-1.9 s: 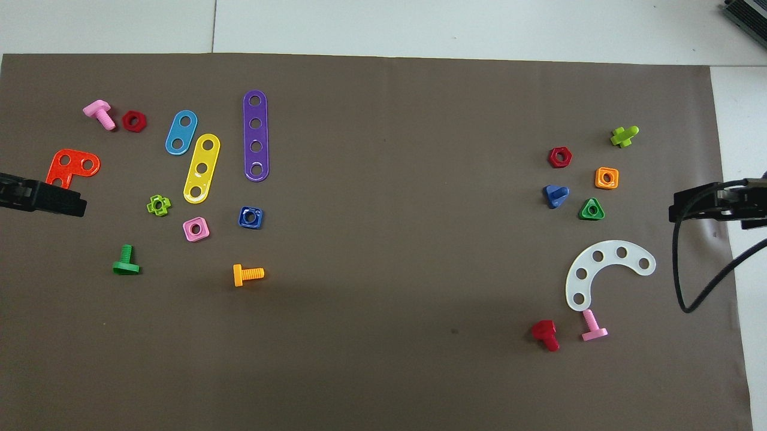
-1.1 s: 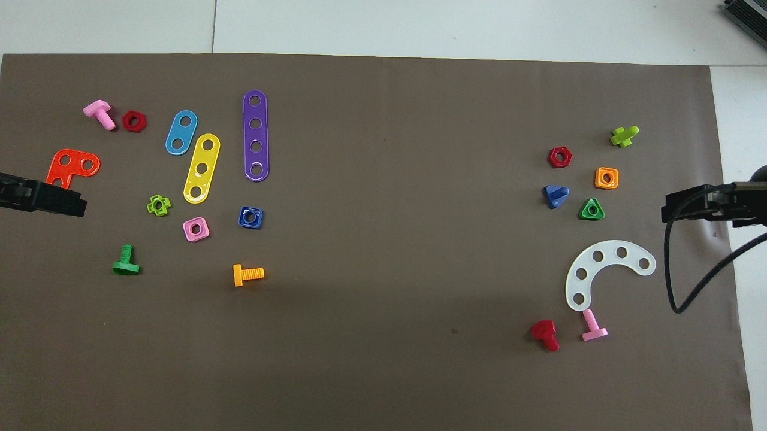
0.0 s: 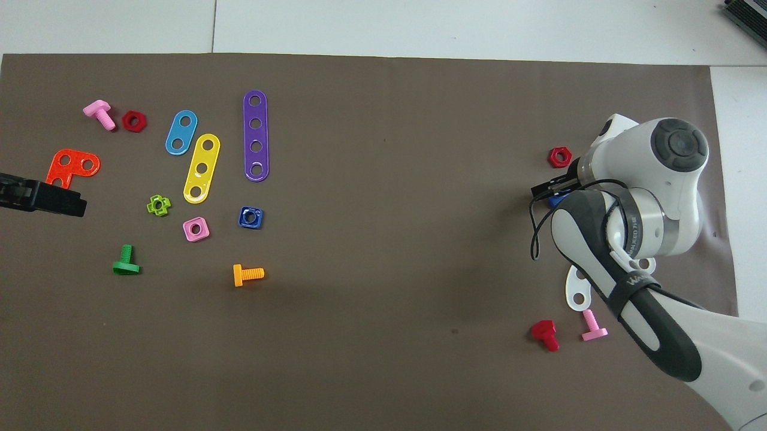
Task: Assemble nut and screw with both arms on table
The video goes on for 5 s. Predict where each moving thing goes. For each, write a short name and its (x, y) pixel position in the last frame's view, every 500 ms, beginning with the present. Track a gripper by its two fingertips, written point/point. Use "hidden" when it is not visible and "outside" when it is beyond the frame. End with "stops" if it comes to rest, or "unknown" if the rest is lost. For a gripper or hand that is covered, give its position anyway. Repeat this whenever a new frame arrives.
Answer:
blue triangular-head screw: (555, 195) (555, 195) (555, 195) (555, 195) (555, 195) (550, 180) (471, 181) hidden hidden hidden hidden
robot's left gripper: (75, 207)/(8, 197) (75, 207)/(8, 197) (75, 207)/(7, 197) (75, 207)/(7, 197) (75, 207)/(7, 197) (75, 207)/(7, 197) (75, 207)/(7, 197) (75, 207)/(7, 197) (75, 207)/(8, 197) (84, 200)/(16, 190) (128, 196)/(66, 185)
robot's right gripper: (578, 180)/(539, 192) (566, 190)/(546, 197) (563, 190)/(548, 195) (564, 191)/(551, 195) (561, 191)/(553, 194) (563, 171)/(554, 174) (469, 174)/(459, 175) (375, 218)/(366, 218) (367, 223)/(359, 223) (376, 222)/(350, 222) (448, 181)/(401, 174)

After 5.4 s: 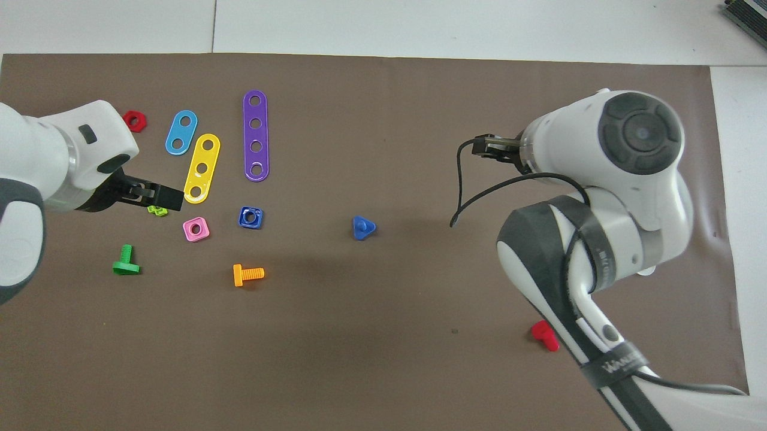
blue square nut: (251, 218) (251, 218) (251, 218) (251, 218) (251, 218) (251, 218) (268, 207) (286, 196) hidden hidden (362, 222)
robot's left gripper: (176, 200)/(119, 189) (222, 202)/(174, 193) (248, 206)/(205, 198) (264, 211)/(227, 204) (264, 214)/(231, 208) (258, 214)/(238, 211) (259, 198)/(238, 195) (308, 192)/(286, 190) (345, 206)/(323, 204) (365, 209)/(344, 206) (367, 212)/(346, 209)
robot's right gripper: (540, 162)/(490, 151) (653, 174)/(596, 163) (732, 202)/(665, 193) (722, 207)/(657, 198) (720, 211)/(655, 203) stops

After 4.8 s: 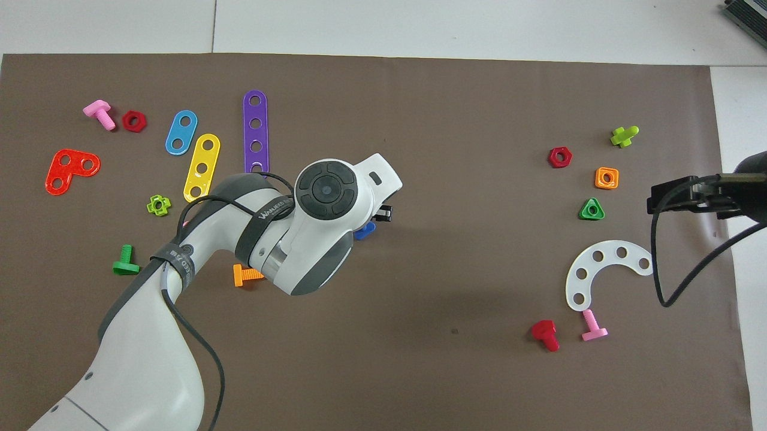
robot's left gripper: (367, 211)/(346, 208) (367, 213)/(346, 210) (367, 215)/(346, 213) (368, 217)/(347, 215) (370, 219)/(349, 217) (371, 222)/(348, 219) (381, 219)/(338, 214) (323, 208)/(274, 205) (236, 199)/(181, 193) (138, 196)/(75, 190) (77, 196)/(5, 193)

